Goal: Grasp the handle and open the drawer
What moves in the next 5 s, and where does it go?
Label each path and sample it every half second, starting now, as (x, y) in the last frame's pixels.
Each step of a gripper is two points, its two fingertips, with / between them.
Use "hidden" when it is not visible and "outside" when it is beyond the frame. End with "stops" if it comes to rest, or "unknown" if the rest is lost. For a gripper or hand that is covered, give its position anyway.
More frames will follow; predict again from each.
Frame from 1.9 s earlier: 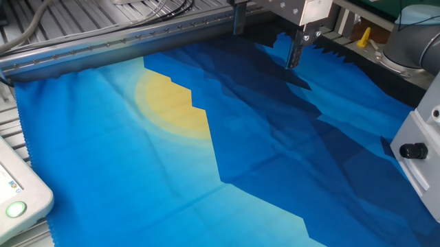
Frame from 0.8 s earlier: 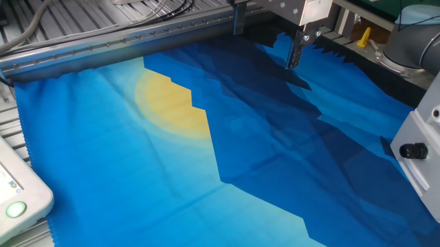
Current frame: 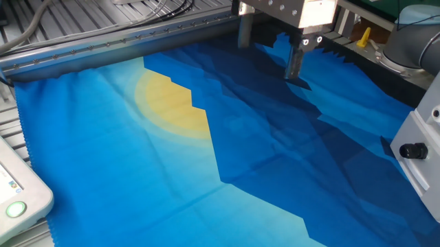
gripper: (268, 58)/(265, 57) (270, 63)/(267, 62) (279, 68)/(276, 66) (292, 71)/(290, 69) (304, 74)/(301, 72) (318, 69)/(315, 68) (367, 79)/(363, 78) (399, 89)/(395, 88) (404, 93)/(401, 91) (406, 100)/(402, 99) (411, 120)/(408, 119)

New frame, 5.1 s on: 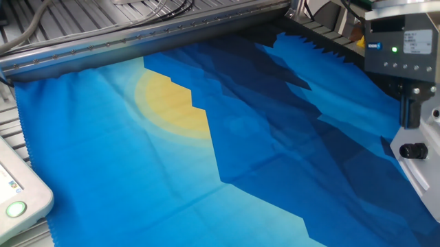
gripper: (413, 123)/(409, 122) (423, 125)/(420, 124) (418, 120)/(415, 119) (395, 121)/(392, 119) (389, 122)/(386, 121) (392, 118)/(389, 117) (372, 115)/(368, 114) (370, 109)/(367, 108) stops

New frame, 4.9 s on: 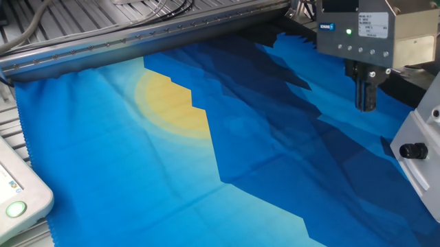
gripper: (369, 106)/(365, 105) (375, 109)/(372, 108) (373, 110)/(369, 109) (362, 104)/(359, 102) (382, 90)/(379, 89) (425, 86)/(421, 86) (426, 105)/(422, 105) (436, 109)/(408, 107) outside/(416, 101) outside/(426, 107) outside/(422, 112)

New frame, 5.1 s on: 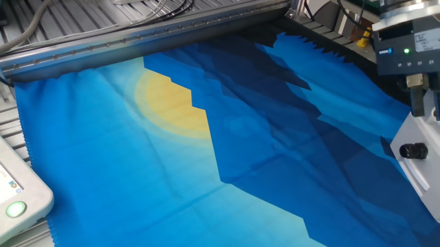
gripper: outside/(422, 112) outside/(429, 109) outside/(434, 108) outside/(436, 109) outside/(438, 114) outside/(437, 116) outside stops

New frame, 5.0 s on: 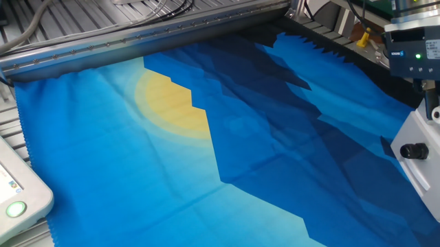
gripper: outside outside outside outside (439, 123)/(436, 122) (436, 122)/(432, 121) (435, 120)/(431, 119) (431, 118)/(428, 117) (428, 119)/(424, 118) (423, 120)/(420, 119) (420, 121)/(416, 119)

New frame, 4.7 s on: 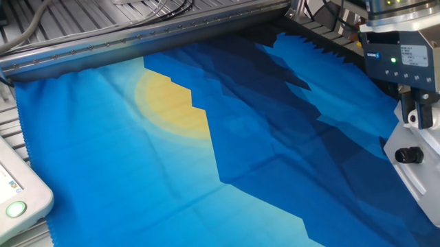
gripper: (421, 121)/(418, 119) (418, 120)/(415, 119) (414, 122)/(410, 121) (410, 124)/(407, 122) (409, 126)/(406, 124) (409, 128)/(406, 127) (408, 129)/(405, 128) (405, 130)/(402, 128) (400, 127)/(397, 126) stops

